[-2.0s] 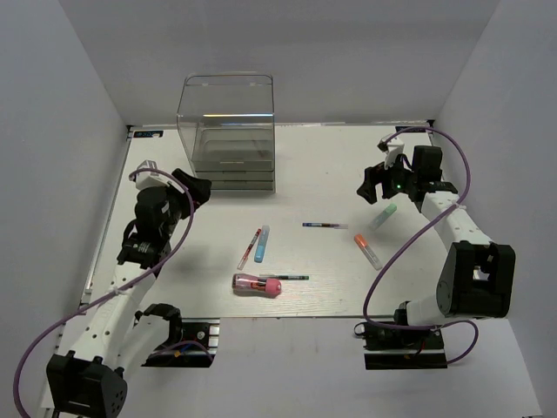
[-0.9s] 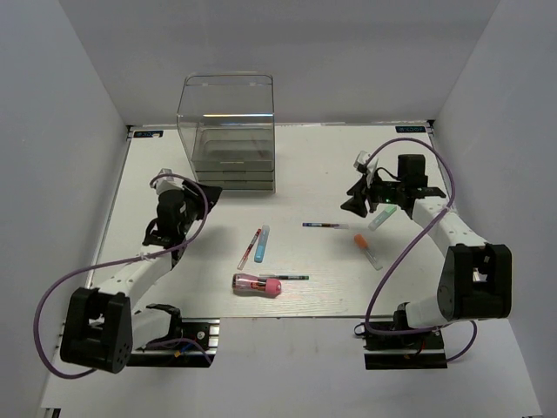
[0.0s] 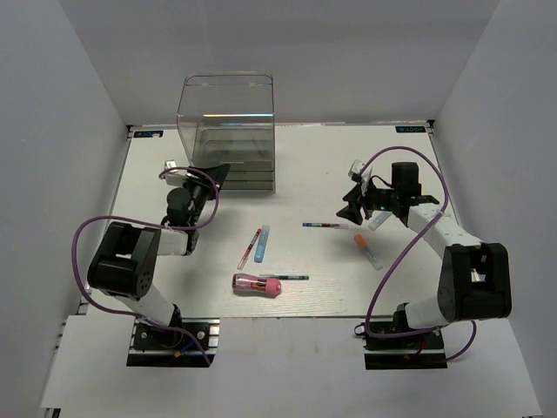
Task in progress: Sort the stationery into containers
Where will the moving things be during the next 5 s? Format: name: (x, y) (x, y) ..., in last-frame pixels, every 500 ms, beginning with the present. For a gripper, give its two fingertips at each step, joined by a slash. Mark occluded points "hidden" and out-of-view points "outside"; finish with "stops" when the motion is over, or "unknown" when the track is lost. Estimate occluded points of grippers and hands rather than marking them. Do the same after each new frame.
pink-capped clear tube: (257, 284) (257, 284) (257, 284) (257, 284) (257, 284) (257, 284) (257, 284) (257, 284) (256, 285) (255, 277) (256, 243)
clear hinged organizer lid: (228, 125) (228, 125) (228, 125) (227, 123) (226, 119) (225, 117) (226, 115) (227, 113) stops
robot's left gripper: (226, 171)/(229, 164) (231, 167)/(233, 161) (232, 164)/(233, 160) (231, 159)/(231, 158) (228, 162)/(228, 161) (226, 161)/(227, 160) (226, 160)/(227, 159) (227, 156)/(227, 155) stops
robot's right gripper: (336, 213)/(343, 199) (337, 213)/(343, 198) (337, 213)/(343, 198) (337, 217)/(343, 202) (332, 232)/(336, 209) (311, 246)/(308, 227) (286, 273)/(280, 254) (274, 289)/(268, 272) (267, 295)/(262, 278) (264, 293)/(261, 279) (258, 275)/(255, 260)

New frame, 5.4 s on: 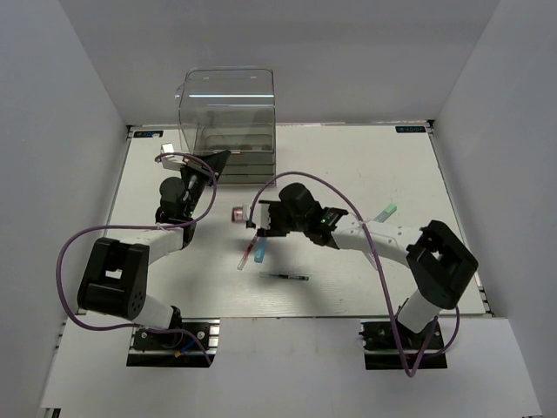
pink-capped clear tube: (257, 215) (261, 166) (256, 158) (255, 154) (250, 147) (245, 141) (250, 140) (251, 139) (251, 135) (257, 133) (263, 132)
robot's right gripper: (263, 225)/(264, 211) (266, 176)/(268, 162) (262, 165)/(264, 152) (262, 158)/(264, 146) (258, 156)/(259, 145) (255, 145)/(255, 135) (261, 143)/(257, 134) (262, 141)/(257, 133) (263, 144)/(252, 131) (265, 162)/(255, 148) (272, 194)/(272, 193)

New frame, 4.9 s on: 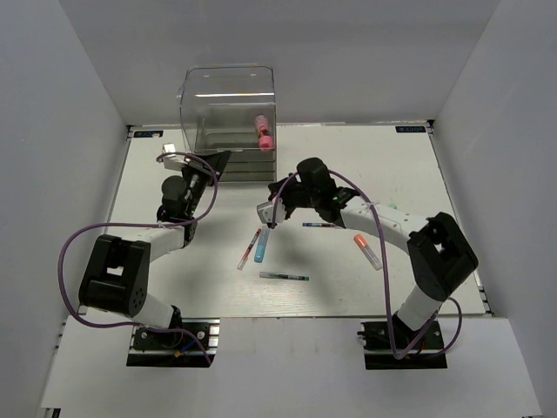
pink-capped clear tube: (264, 132) (259, 133) (253, 134) (251, 134) (252, 132) (257, 130) (259, 130) (259, 130) (257, 130) (254, 131) (253, 131)
blue pen: (325, 226) (325, 226) (325, 226) (325, 226) (325, 226) (325, 226) (324, 227) (323, 229) (306, 211) (263, 174) (246, 171)
robot's left gripper: (228, 152)/(229, 151) (228, 179)/(233, 171) (231, 174)/(235, 168) (233, 168)/(236, 162) (235, 162)/(236, 160) (233, 180)/(233, 178) (230, 190)/(238, 178) (217, 202)/(231, 192) (203, 230)/(224, 216) (196, 238)/(219, 225) (208, 226)/(229, 220)
robot's right gripper: (269, 188)/(269, 187) (290, 217)/(294, 200) (302, 205)/(306, 197) (307, 205)/(311, 198) (309, 204)/(313, 197) (307, 217)/(315, 200) (310, 228)/(315, 210) (316, 231)/(316, 226) (304, 221)/(304, 220) (244, 166)/(244, 165) (240, 175)/(241, 164)

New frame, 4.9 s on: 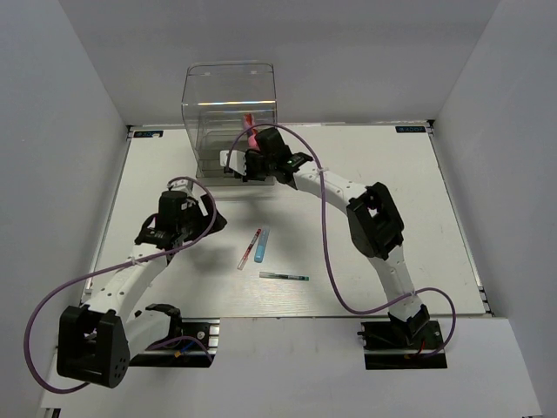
red pen: (249, 249) (249, 249) (249, 249) (249, 249) (252, 241) (258, 215) (256, 178) (243, 172) (239, 172) (237, 176) (237, 176)
robot's left gripper: (204, 228)/(225, 221) (227, 228)/(243, 226) (242, 238)/(256, 239) (249, 242)/(254, 242) (249, 241)/(251, 241) (263, 201)/(265, 201) (251, 168)/(253, 167) (237, 170)/(237, 168) (231, 170)/(233, 154) (231, 171)/(238, 150) (209, 207)/(222, 190)
robot's right gripper: (241, 174)/(241, 169) (254, 175)/(256, 162) (300, 212)/(304, 202) (303, 206)/(308, 196) (307, 210)/(313, 200) (308, 212)/(314, 202) (309, 213)/(314, 203) (311, 216)/(317, 206) (308, 237)/(312, 218) (298, 267)/(294, 244) (289, 284)/(286, 269)

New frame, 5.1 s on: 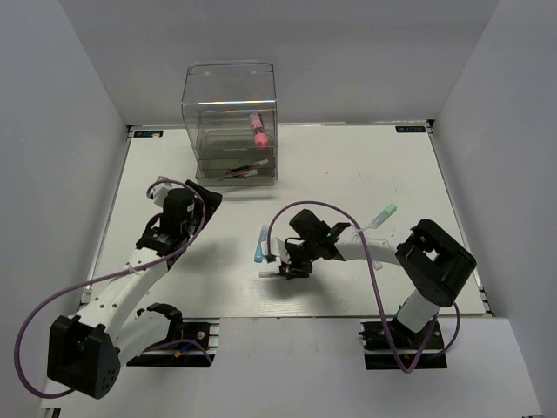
red pen: (237, 176) (237, 176) (237, 176) (237, 176) (237, 174) (238, 166) (238, 161) stops
green pen: (284, 274) (274, 233) (262, 188) (252, 176) (244, 171) (241, 164) (240, 160) stops
robot's left gripper: (205, 215)/(219, 195) (207, 228)/(219, 209) (222, 221)/(229, 210) (228, 218)/(234, 208) (243, 188)/(243, 188) (248, 170)/(248, 170) (248, 166)/(249, 165) (246, 184)/(249, 175) (245, 174)/(248, 161) (245, 171)/(247, 161) (243, 173)/(245, 167)
robot's right gripper: (286, 278)/(285, 269) (291, 259)/(291, 259) (264, 188)/(264, 188) (251, 170)/(251, 163) (265, 163)/(265, 163) (308, 189)/(308, 189) (317, 198)/(320, 194) (321, 205)/(326, 198) stops

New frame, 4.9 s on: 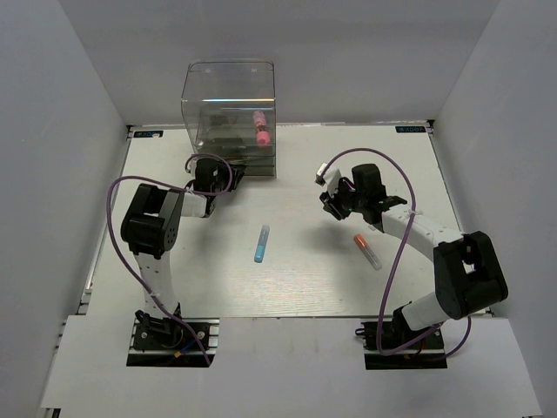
green highlighter: (382, 217) (382, 217) (382, 217) (382, 217) (382, 217) (382, 217) (382, 217) (370, 212) (345, 202) (301, 187) (268, 176)
robot's left gripper: (243, 172)/(244, 166) (244, 170)/(245, 166) (243, 171)/(243, 171) (242, 183)/(243, 179) (234, 198)/(242, 186) (222, 228)/(242, 214) (221, 218)/(244, 212) (221, 235)/(244, 228) (216, 237)/(238, 227) (215, 240)/(236, 230) (214, 242)/(235, 232)
robot's right gripper: (324, 208)/(328, 201) (325, 208)/(329, 200) (325, 207)/(330, 200) (325, 208)/(331, 199) (327, 219)/(334, 205) (368, 201)/(369, 188) (388, 224)/(382, 208) (387, 224)/(381, 212) (371, 221)/(368, 216) (287, 182)/(286, 176) (249, 170)/(250, 164)

